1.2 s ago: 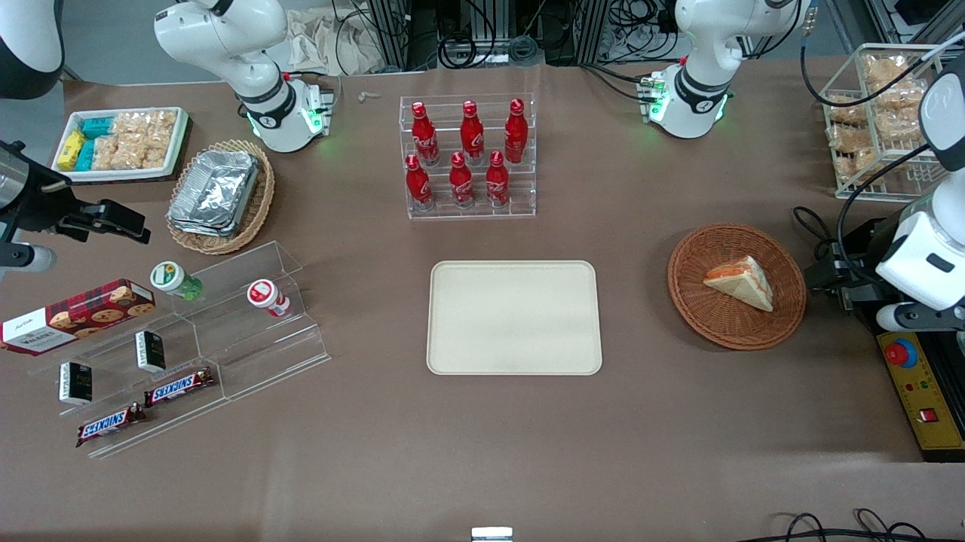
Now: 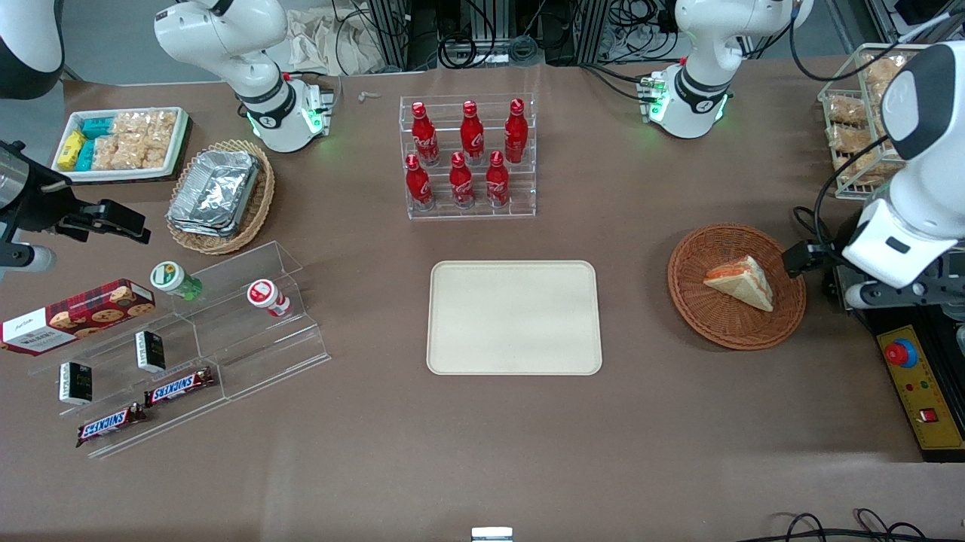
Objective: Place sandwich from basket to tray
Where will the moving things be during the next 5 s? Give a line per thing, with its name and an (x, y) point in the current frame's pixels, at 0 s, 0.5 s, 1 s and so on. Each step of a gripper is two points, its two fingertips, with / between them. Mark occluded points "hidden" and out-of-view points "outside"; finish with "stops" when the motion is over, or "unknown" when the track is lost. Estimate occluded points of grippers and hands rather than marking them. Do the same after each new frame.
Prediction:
triangular sandwich: (742, 282) (742, 282) (742, 282) (742, 282) (742, 282) (742, 282) (742, 282) (742, 282) (742, 285) (749, 295) (756, 298)
gripper: (791, 274)/(852, 268) (776, 247)/(829, 238) (755, 258)/(796, 237) (744, 275)/(777, 248) (745, 279)/(770, 249) (741, 284)/(762, 252) (738, 284)/(757, 252) (738, 285)/(756, 254) (745, 284)/(755, 265) (751, 287)/(754, 281) (749, 289)/(752, 283)

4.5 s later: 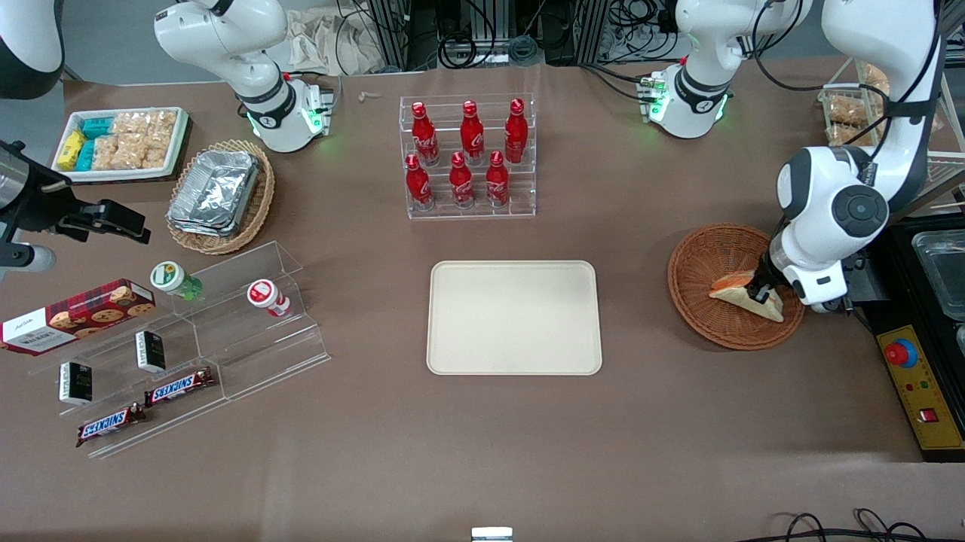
triangular sandwich: (749, 295) (756, 298) (763, 301) hidden hidden hidden hidden hidden (579, 328) stops
gripper: (751, 287)/(754, 281) (749, 289)/(752, 283) (761, 288)/(767, 283) (733, 283)/(741, 280) (645, 295)/(653, 293) (590, 299)/(596, 298) (578, 301)/(585, 301) (578, 310)/(585, 311) (569, 313)/(595, 314) (606, 321)/(653, 320) (692, 312)/(745, 307)

